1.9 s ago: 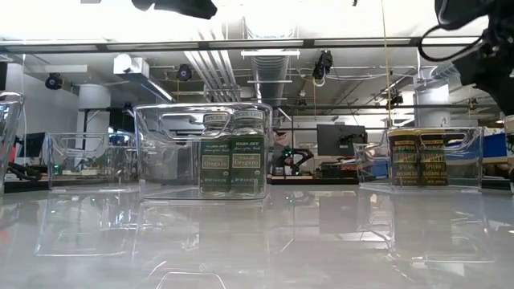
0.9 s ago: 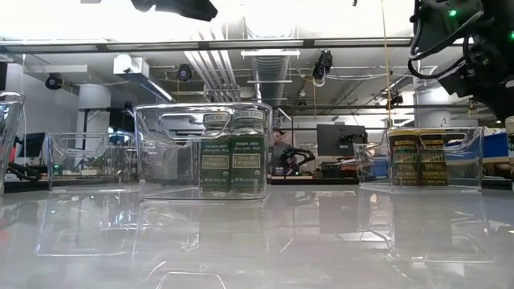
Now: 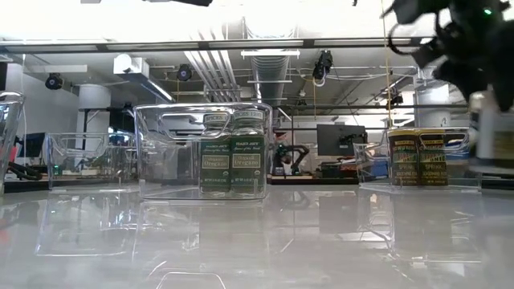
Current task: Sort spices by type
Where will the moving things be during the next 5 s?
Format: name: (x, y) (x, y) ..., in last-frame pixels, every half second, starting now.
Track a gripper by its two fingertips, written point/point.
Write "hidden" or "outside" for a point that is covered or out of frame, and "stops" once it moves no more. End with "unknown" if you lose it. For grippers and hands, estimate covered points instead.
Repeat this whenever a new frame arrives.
furikake seasoning jar with gold lid: (495, 133) (441, 126) (393, 134) (365, 144) (357, 145) (353, 144) stops
robot's left gripper: (209, 1)/outside (206, 9)/(208, 7) (195, 5)/(194, 2) outside outside outside outside outside (333, 6)/outside (351, 61)/(366, 36) (355, 77)/(365, 45)
robot's right gripper: (508, 108)/(482, 112) (444, 100)/(424, 110) (401, 107)/(356, 113) (381, 123)/(330, 121) (393, 117)/(338, 111) (384, 118)/(319, 106) (410, 102)/(328, 83) (446, 50)/(368, 38) outside outside/(446, 16) (477, 1)/(439, 16)

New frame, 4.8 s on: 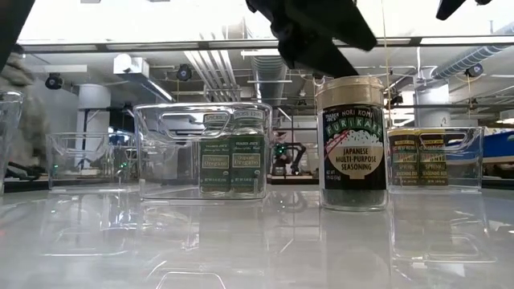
furikake seasoning jar with gold lid: (353, 144) (353, 144) (353, 144) (353, 144) (353, 144) (353, 144) (353, 144) (353, 144) (353, 144) (352, 144) (297, 92)
robot's left gripper: (356, 75)/(367, 44) (352, 95)/(360, 70) (357, 119)/(365, 107) (356, 107)/(365, 90) (358, 99)/(370, 77) (372, 59)/(387, 25) (382, 64)/(397, 29) (359, 89)/(366, 64) (349, 111)/(354, 98) (349, 116)/(354, 104) (334, 70)/(335, 51)
robot's right gripper: (483, 1)/(443, 17) outside/(439, 16) outside/(439, 15) outside/(435, 14) outside/(427, 12) outside/(424, 10) outside/(440, 10) outside/(441, 10) outside/(440, 9) outside/(437, 8) outside/(438, 8)

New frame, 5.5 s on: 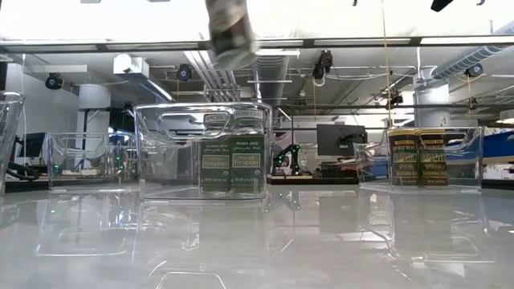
furikake seasoning jar with gold lid: (229, 26) (138, 53) (121, 89) (113, 121) (117, 142) (117, 152) (116, 157) stops
robot's left gripper: (235, 3)/outside (143, 42)/(135, 32) (116, 79)/(110, 76) (121, 109)/(116, 108) (120, 128)/(115, 126) (121, 138)/(115, 138) (125, 144)/(115, 145) (129, 144)/(119, 143) (128, 147)/(116, 146) (126, 147)/(115, 147) (133, 138)/(125, 137)
robot's right gripper: outside/(437, 9) outside outside/(374, 2) outside/(372, 0) (384, 30)/(386, 32) (385, 38)/(388, 39) (383, 38)/(388, 39) stops

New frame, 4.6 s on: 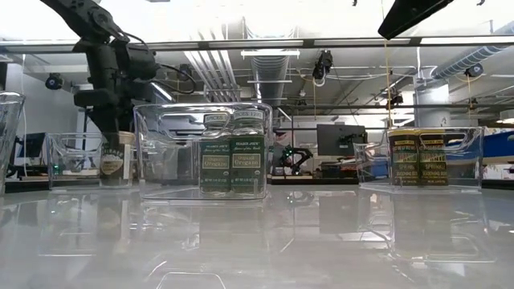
robot's left gripper: (127, 147)/(116, 146) (134, 136)/(127, 135) (166, 88)/(163, 82) (202, 15)/outside outside outside outside outside outside outside outside
robot's right gripper: (381, 36)/(386, 38) (381, 36)/(385, 38) (376, 33)/(382, 34) (371, 17)/(374, 17) outside/(421, 8) outside outside outside outside outside outside

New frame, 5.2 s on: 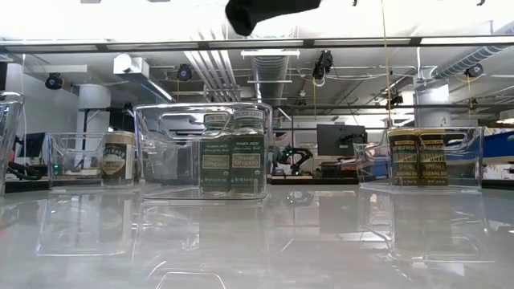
furikake seasoning jar with gold lid: hidden (462, 75) (365, 113) (363, 139) (357, 149) (356, 151) (356, 151) (341, 150) (333, 149) stops
robot's left gripper: outside (267, 33)/(270, 13) (209, 27)/(201, 20) (207, 35)/(199, 33) (195, 9)/(176, 1) outside outside outside (322, 22)/outside (346, 87)/(354, 69) (347, 106)/(353, 95)
robot's right gripper: outside (447, 45)/(442, 65) (352, 93)/(375, 103) (346, 126)/(379, 130) (322, 101)/(369, 113) (396, 63)/(406, 66) (390, 128)/(388, 108) (367, 134)/(363, 119) (395, 109)/(380, 102) (438, 88)/(412, 90) (463, 94)/(432, 95)

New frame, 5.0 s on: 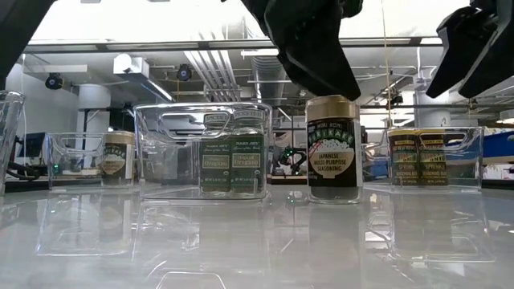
furikake seasoning jar with gold lid: (333, 149) (333, 149) (334, 149) (335, 150) (335, 150) (319, 99) (301, 41) (248, 32) (171, 56) (95, 80) (85, 105)
robot's left gripper: (347, 106)/(353, 95) (341, 96)/(331, 87) (343, 115)/(329, 112) (342, 118)/(330, 115) (347, 114)/(334, 113) (347, 115)/(338, 112) (348, 1)/outside outside (118, 41)/(104, 31) (91, 61)/(77, 61) (96, 83)/(84, 88)
robot's right gripper: (463, 94)/(432, 95) (463, 94)/(436, 97) (461, 92)/(438, 98) (461, 92)/(438, 98) (460, 91)/(437, 98) (454, 90)/(433, 96) (443, 97)/(422, 96) (432, 97)/(415, 95) (379, 87)/(384, 89) (318, 31)/(337, 48) (318, 35)/(338, 50)

